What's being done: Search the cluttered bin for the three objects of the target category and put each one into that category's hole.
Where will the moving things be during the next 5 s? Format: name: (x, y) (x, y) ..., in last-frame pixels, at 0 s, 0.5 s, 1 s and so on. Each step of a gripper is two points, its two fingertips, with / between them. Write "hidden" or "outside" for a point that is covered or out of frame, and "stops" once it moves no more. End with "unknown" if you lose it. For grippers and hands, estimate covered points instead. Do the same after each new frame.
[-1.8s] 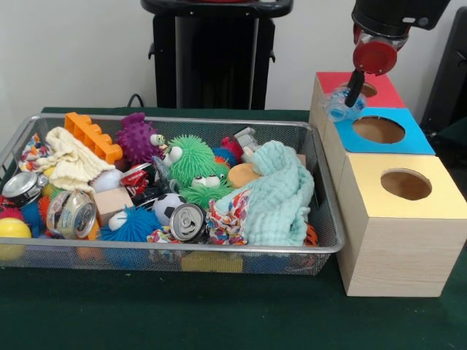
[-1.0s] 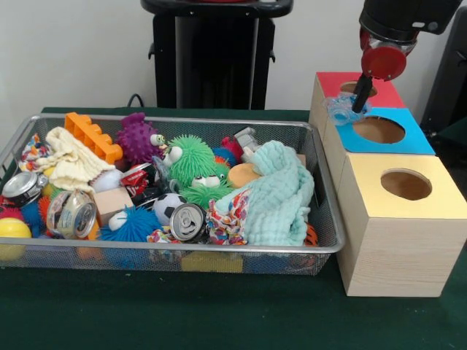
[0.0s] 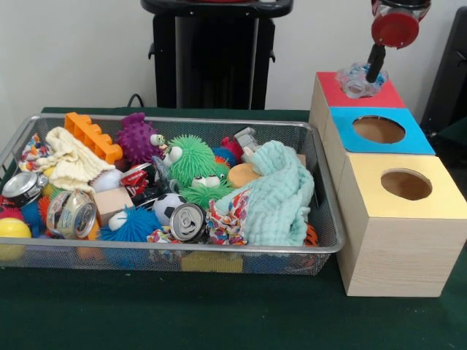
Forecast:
crushed clear plastic bottle: (361, 81) (367, 85) (366, 92) (368, 112) (373, 125) hidden hidden hidden hidden hidden hidden
gripper: (367, 73)/(366, 67) (377, 74)/(376, 68) (374, 85)/(373, 78) (369, 109)/(368, 102) (391, 135)/(389, 128) (395, 140)/(395, 140) (396, 141)/(396, 141) (396, 141)/(396, 141) (396, 137)/(396, 137) (403, 117)/(403, 117) (391, 95)/(391, 95)

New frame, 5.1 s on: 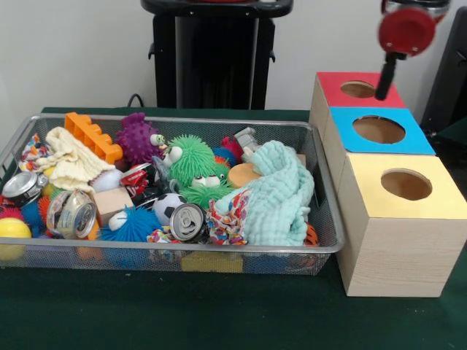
gripper: (379, 92)/(379, 92) (241, 90)/(241, 90) (177, 105)/(182, 100) (186, 119)/(195, 104) (177, 131)/(185, 116) (108, 147)/(120, 130) (36, 157)/(49, 141) (70, 161)/(77, 146) (99, 153)/(104, 138) (57, 144)/(66, 129) (68, 167)/(75, 151)

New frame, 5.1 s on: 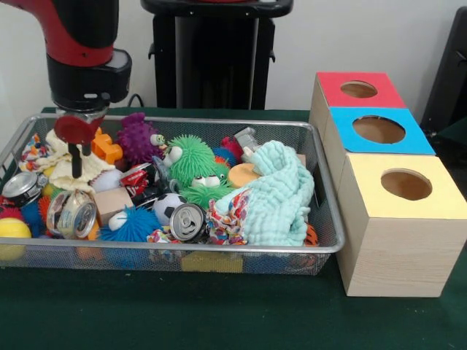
crushed red and black can: (141, 184) (144, 186) (151, 188) (154, 190) (151, 198) stops
crushed black can: (190, 224) (191, 225) (193, 227) (198, 230) (202, 232) (194, 231) (184, 230) (186, 227) (191, 225) stops
small soccer ball: (170, 210) (172, 211) (176, 213) (182, 216) (186, 217) (184, 217) (179, 216) (175, 213) stops
gripper: (75, 171)/(81, 155) (113, 187)/(116, 170) (162, 202)/(162, 185) (199, 213)/(198, 195) (217, 223)/(217, 205) (212, 228)/(213, 209) (195, 220)/(197, 201) (173, 199)/(178, 181) (217, 181)/(218, 163) (249, 151)/(249, 133) (173, 125)/(177, 107)

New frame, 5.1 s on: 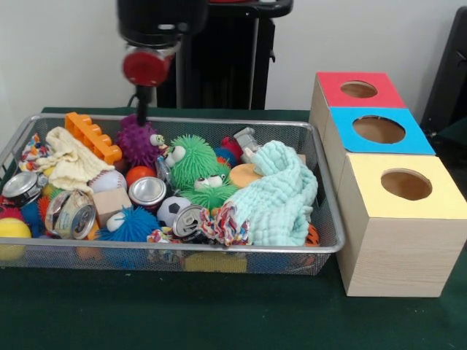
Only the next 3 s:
gripper: (142, 120)/(145, 103) (52, 124)/(48, 109) (83, 139)/(69, 126) (113, 147)/(96, 137) (100, 150)/(83, 141) (68, 137)/(46, 132) (50, 145)/(24, 142)

